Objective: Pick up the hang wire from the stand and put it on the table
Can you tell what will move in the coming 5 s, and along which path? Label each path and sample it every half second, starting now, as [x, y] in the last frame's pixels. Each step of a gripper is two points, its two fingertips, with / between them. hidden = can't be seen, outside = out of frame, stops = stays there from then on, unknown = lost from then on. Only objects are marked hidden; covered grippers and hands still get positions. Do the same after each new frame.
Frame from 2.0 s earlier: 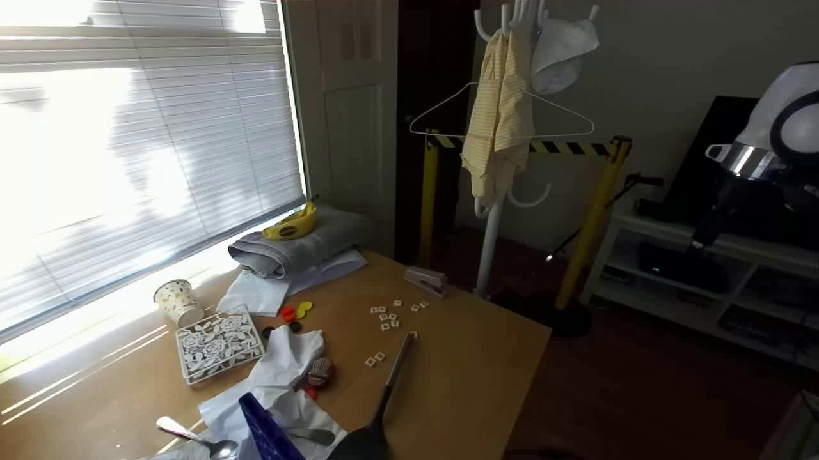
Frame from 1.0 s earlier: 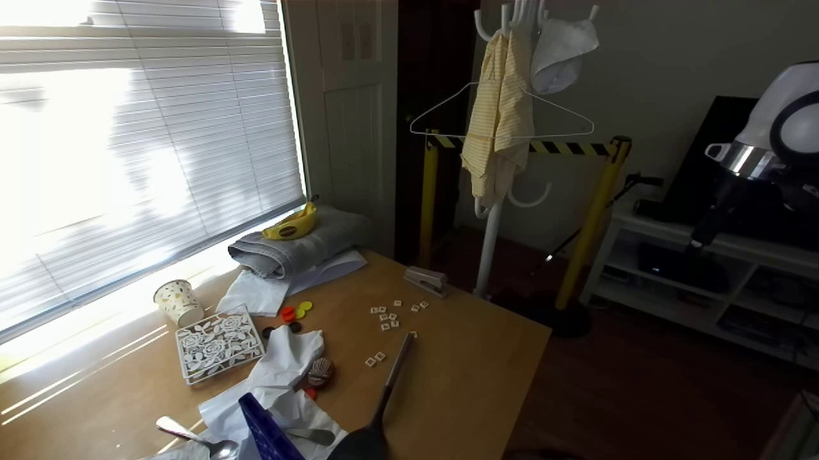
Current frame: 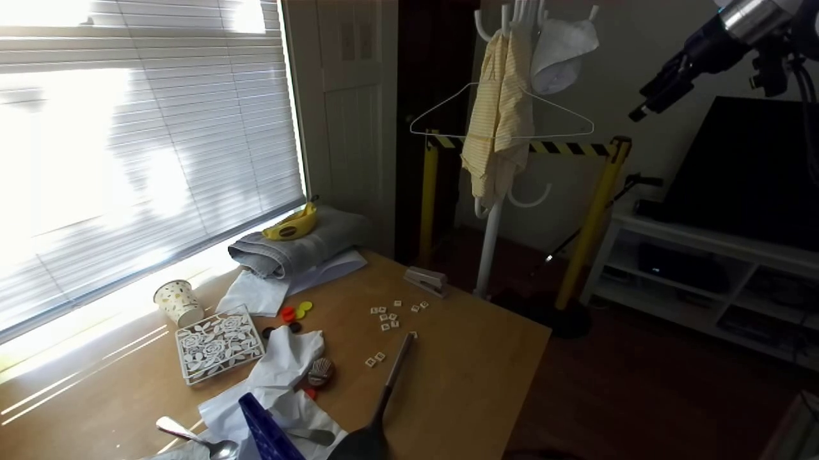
white wire hanger: [502, 110] [502, 110] [502, 110] [502, 110] [504, 110] [505, 105] [506, 101] [502, 116] [480, 211] [474, 275] [464, 276]
gripper: [642, 95]/[632, 118] [607, 67]/[591, 81] [589, 99]/[575, 107] [578, 127]/[572, 129] [572, 131]/[572, 132] [575, 118]/[574, 118] [586, 85]/[585, 85] [584, 124]/[584, 125] [575, 210]/[575, 210] [580, 266]/[580, 267] [561, 258]/[561, 258]

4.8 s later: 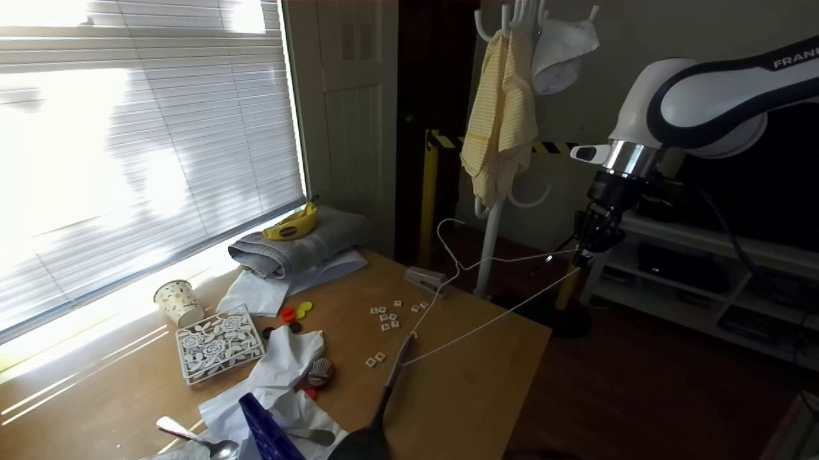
white wire hanger: [479, 287] [442, 260] [406, 259] [369, 254] [368, 271] [375, 294] [374, 306] [368, 314] [362, 321] stops
gripper: [578, 265]/[579, 265] [533, 253]/[533, 254] [489, 260]/[489, 261] [449, 259]/[449, 259] [455, 280]/[455, 281] [465, 302]/[465, 302] [449, 299]/[449, 300] [442, 314]/[443, 316] [441, 309]/[439, 317] [445, 297]/[435, 315] [484, 267]/[464, 283]

